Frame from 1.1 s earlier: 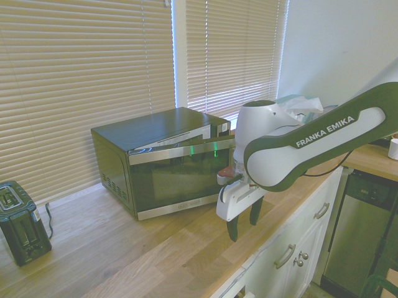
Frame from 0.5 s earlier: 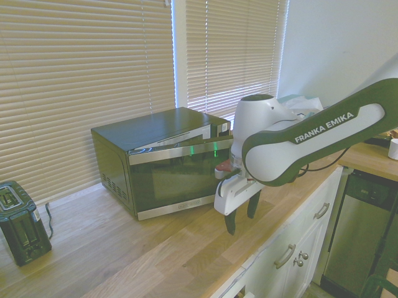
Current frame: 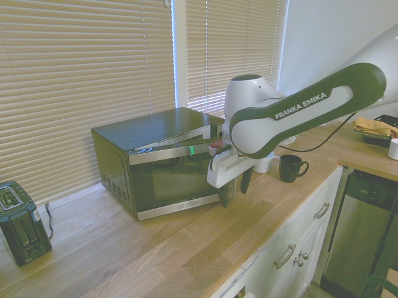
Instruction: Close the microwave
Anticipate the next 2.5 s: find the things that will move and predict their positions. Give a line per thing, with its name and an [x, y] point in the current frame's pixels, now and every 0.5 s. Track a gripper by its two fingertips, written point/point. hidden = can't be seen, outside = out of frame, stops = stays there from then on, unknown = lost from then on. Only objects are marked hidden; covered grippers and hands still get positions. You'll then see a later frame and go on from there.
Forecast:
microwave door: [185, 178] [182, 174] [179, 171] [177, 169] stops
gripper: [242, 190]/[225, 202] [223, 167]/[207, 179] [207, 154]/[192, 163] [207, 148]/[191, 157] [198, 163]/[183, 174] [212, 179]/[198, 192]

